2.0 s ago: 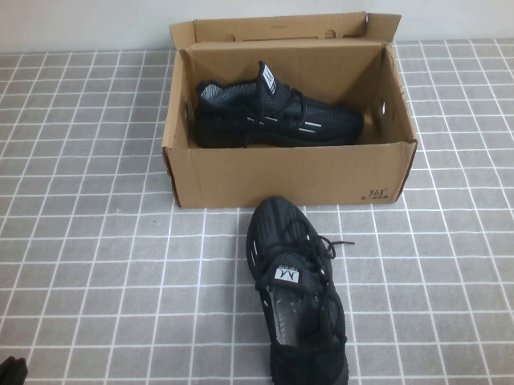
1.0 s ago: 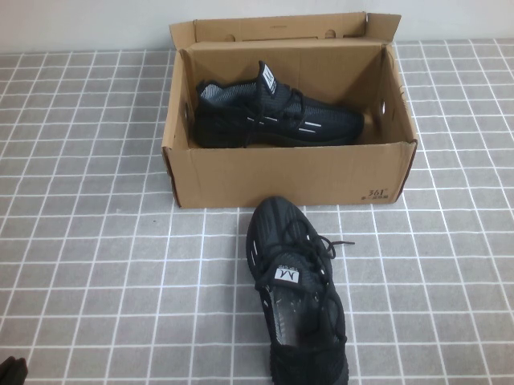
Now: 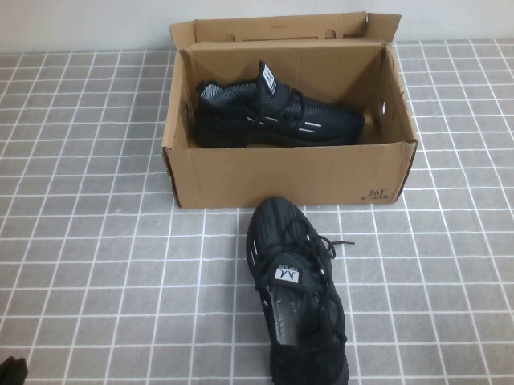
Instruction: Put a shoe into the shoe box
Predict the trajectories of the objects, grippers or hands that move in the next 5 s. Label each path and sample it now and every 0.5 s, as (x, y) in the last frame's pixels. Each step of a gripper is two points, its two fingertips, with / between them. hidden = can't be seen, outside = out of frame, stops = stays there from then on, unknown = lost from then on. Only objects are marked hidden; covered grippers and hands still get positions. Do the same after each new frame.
robot's right gripper: outside (501, 337)/(501, 337) (406, 263)/(406, 263) (308, 323)/(318, 300) (283, 308)/(294, 262) (293, 290)/(320, 253) (292, 346)/(338, 321) (296, 330)/(346, 318) (303, 318)/(352, 312) (300, 334)/(342, 332) (295, 340)/(336, 340)

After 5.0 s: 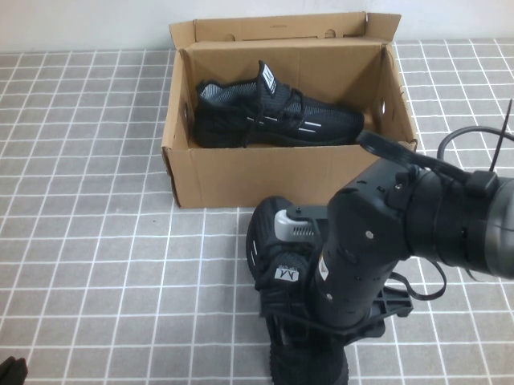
black sneaker: (298, 294) (292, 296) (325, 313) (345, 244) (331, 231) (315, 238) (308, 245) (303, 236) (300, 211) (301, 193) (299, 190)
robot's left gripper: (15, 372)/(15, 372) (15, 372)/(15, 372) (15, 372)/(15, 372) (15, 372)/(15, 372) (15, 372)/(15, 372) (4, 339)/(4, 339) (18, 314)/(18, 314) (73, 222)/(73, 222) (193, 198)/(193, 198) (246, 217)/(246, 217) (247, 156)/(282, 184)
robot's right gripper: (295, 340)/(336, 340) (314, 349)/(326, 348) (366, 321)/(367, 320) (424, 221)/(425, 221) (388, 171)/(389, 171) (373, 194)/(373, 193) (366, 200)/(367, 199) (362, 192)/(363, 192) (369, 167)/(370, 167) (361, 150)/(361, 149) (360, 150)/(361, 149)

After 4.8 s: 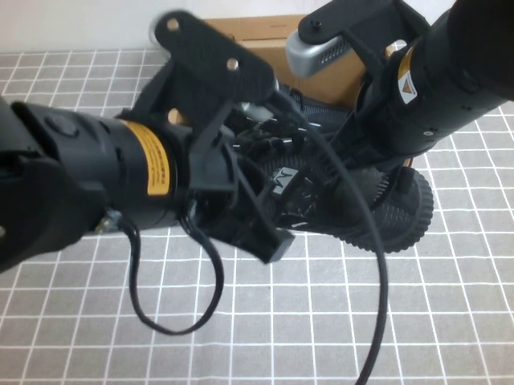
black sneaker: (299, 190) (299, 190) (298, 189) (297, 189) (295, 190) (294, 201) (284, 221) (282, 206) (300, 162) (300, 118) (306, 96)
robot's left gripper: (247, 176)/(261, 187) (255, 162)/(290, 193) (262, 156)/(297, 185) (250, 149)/(280, 171) (268, 157)/(271, 159) (269, 162)/(269, 162) (266, 169)/(266, 169) (264, 138)/(264, 138) (279, 86)/(279, 86) (283, 45)/(283, 45) (292, 34)/(292, 34)
robot's right gripper: (360, 150)/(361, 149) (360, 150)/(361, 149) (358, 152)/(359, 151) (357, 152)/(358, 152) (354, 155)/(355, 154) (352, 164)/(364, 156) (352, 173)/(382, 154) (388, 132)/(420, 113) (471, 78)/(475, 76) outside outside

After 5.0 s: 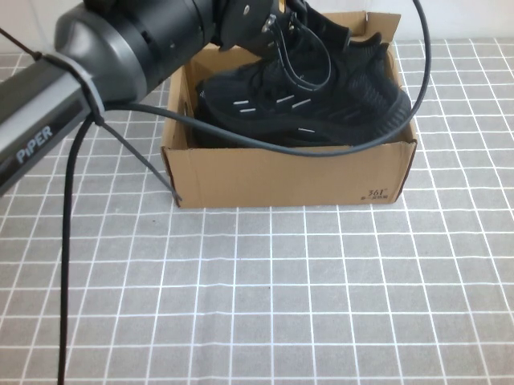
black sneaker: (306, 96) (302, 72) (295, 82) (294, 96) (293, 111) (303, 111) (297, 121) (298, 128) stops
robot's left gripper: (292, 34)/(292, 34) (293, 10)/(293, 10) (290, 24)/(290, 24) (294, 53)/(294, 53) (301, 67)/(302, 67) (306, 60)/(306, 60) (307, 77)/(307, 77) (311, 86)/(312, 86) (295, 83)/(304, 85) (277, 77)/(321, 83) (241, 56)/(284, 63)

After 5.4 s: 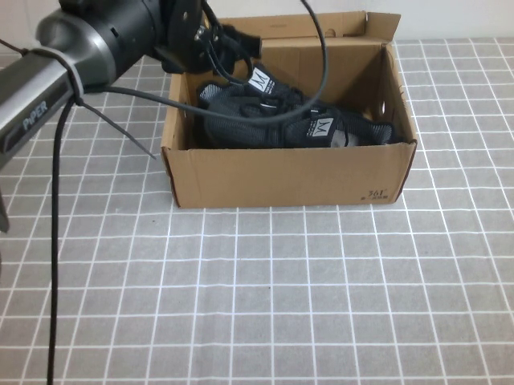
black sneaker: (296, 128) (296, 128) (296, 128) (296, 129) (298, 130) (302, 133) (304, 135) (304, 136) (287, 141) stops
robot's left gripper: (202, 61)/(225, 63) (199, 87)/(219, 91) (207, 106)/(236, 112) (203, 108)/(232, 113) (208, 122)/(234, 125) (216, 133)/(220, 133) (210, 138)/(214, 138) (203, 141)/(209, 141) (190, 139)/(223, 139) (203, 57)/(205, 57) outside

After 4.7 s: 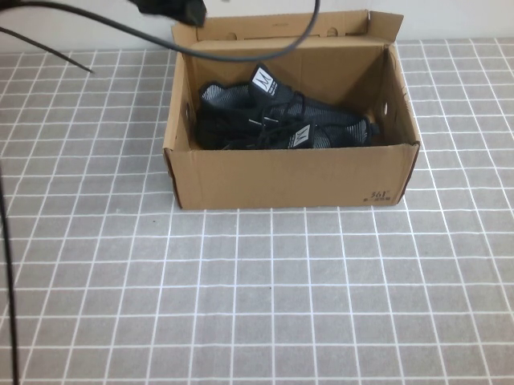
robot's left gripper: (198, 15)/(198, 15) outside (49, 151)/(49, 151) (51, 292)/(51, 292) (78, 359)/(78, 359) (82, 382)/(82, 382) (82, 382)/(82, 382) (82, 383)/(82, 383) (82, 383)/(82, 383) (82, 383)/(82, 383) (13, 338)/(13, 338)

